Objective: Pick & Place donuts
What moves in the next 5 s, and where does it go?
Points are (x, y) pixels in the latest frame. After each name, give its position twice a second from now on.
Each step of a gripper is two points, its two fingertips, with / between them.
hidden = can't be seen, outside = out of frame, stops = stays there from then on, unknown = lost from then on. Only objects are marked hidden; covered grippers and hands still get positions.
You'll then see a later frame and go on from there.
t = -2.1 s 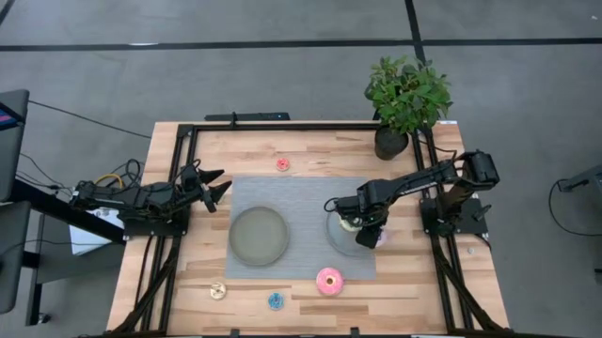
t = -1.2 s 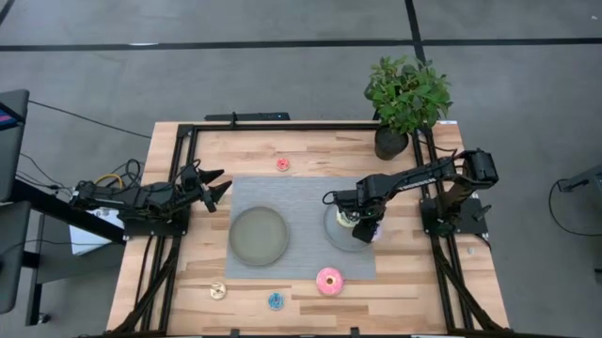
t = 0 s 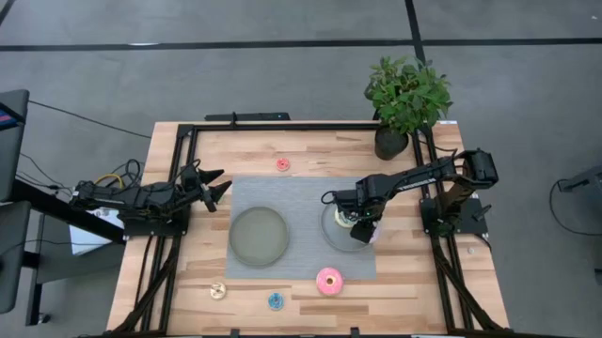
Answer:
robot's right gripper: (367, 230)/(372, 220) (363, 226)/(368, 216) (359, 222)/(363, 212) (356, 219)/(361, 209) (351, 236)/(352, 225) (345, 264)/(343, 252) (334, 279)/(334, 267) (330, 284)/(330, 270) stops

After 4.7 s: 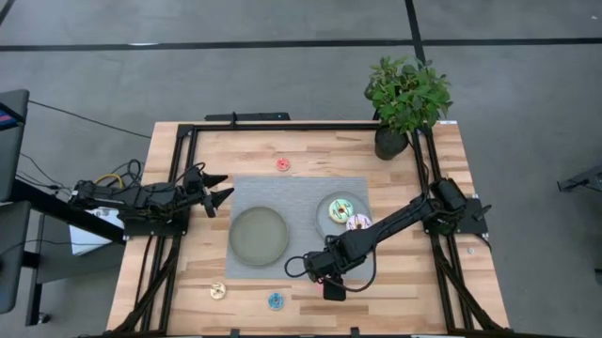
large pink donut: (329, 281) (329, 281) (329, 281) (329, 281) (329, 281) hidden hidden hidden hidden (331, 220) (332, 222)
robot's right gripper: (328, 281)/(328, 266) (330, 280)/(330, 265) (330, 276)/(331, 261) (331, 279)/(332, 265) (333, 280)/(333, 266) (331, 282)/(332, 268) (330, 280)/(330, 270) (328, 267)/(328, 259) (331, 221)/(332, 214) (329, 219)/(331, 212) (336, 221)/(338, 212)

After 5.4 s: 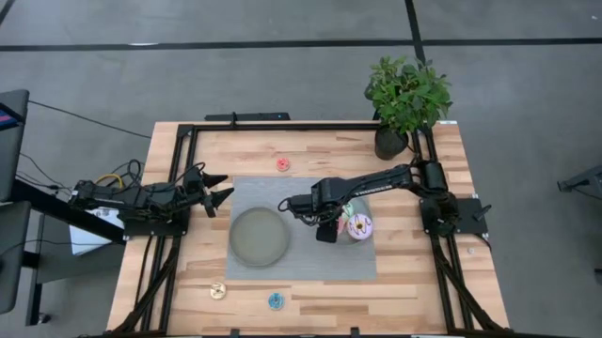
robot's left gripper: (229, 177)/(234, 189) (229, 177)/(234, 189) (229, 177)/(234, 189) (228, 176)/(234, 188) (228, 177)/(234, 188) (229, 176)/(234, 187) (230, 175)/(234, 188) (225, 168)/(229, 181) (226, 157)/(232, 171) (243, 134)/(255, 147) (275, 130)/(285, 143)
robot's right gripper: (331, 222)/(333, 213) (331, 223)/(332, 213) (331, 221)/(332, 209) (333, 212)/(335, 200) (328, 215)/(332, 202) (331, 206)/(335, 192) (335, 202)/(339, 189) (352, 198)/(356, 186) (361, 190)/(365, 179) (366, 192)/(368, 182) (374, 189)/(375, 179)

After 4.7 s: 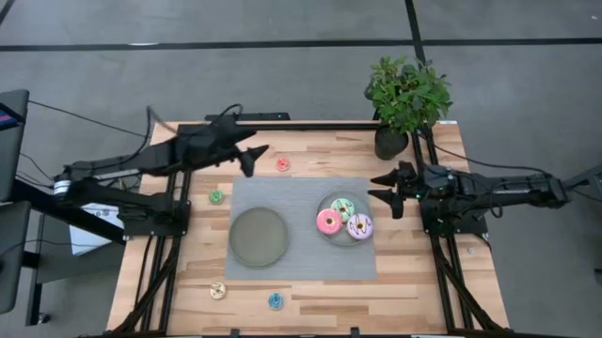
robot's left gripper: (257, 130)/(268, 143) (283, 132)/(293, 145) (287, 136)/(295, 147) (281, 133)/(289, 145) (282, 135)/(289, 149) (278, 142)/(286, 154) (275, 152)/(283, 164) (277, 152)/(285, 164) (277, 150)/(286, 161) stops

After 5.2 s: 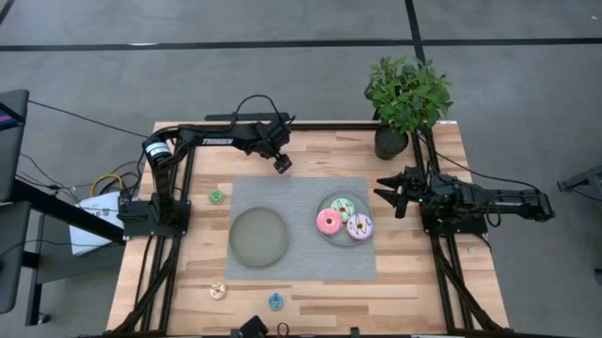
robot's left gripper: (276, 148)/(285, 159) (276, 149)/(285, 160) (276, 149)/(285, 160) (276, 152)/(286, 163) (278, 152)/(287, 162) (281, 154)/(286, 160) (280, 153)/(285, 159) (278, 152)/(286, 160) (275, 154)/(285, 164) (278, 158)/(285, 165) (281, 161)/(284, 164)

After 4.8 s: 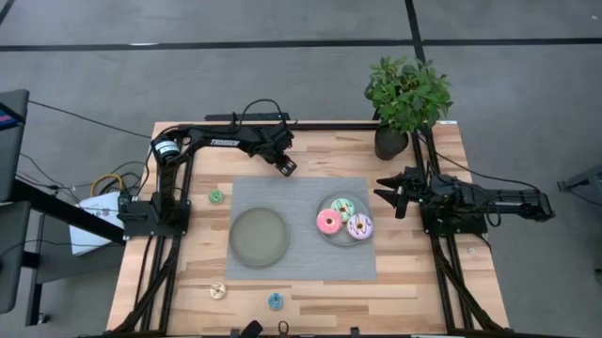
small red donut: hidden hidden (261, 202) (269, 220) stops
robot's left gripper: (280, 160)/(284, 164) (276, 161)/(279, 164) (258, 197)/(261, 201) (265, 210)/(268, 215) (268, 213)/(272, 218) (265, 212)/(271, 220) (219, 184)/(226, 191) (204, 190)/(213, 195) (207, 191)/(215, 195) (210, 191)/(218, 196) (213, 194)/(220, 199)

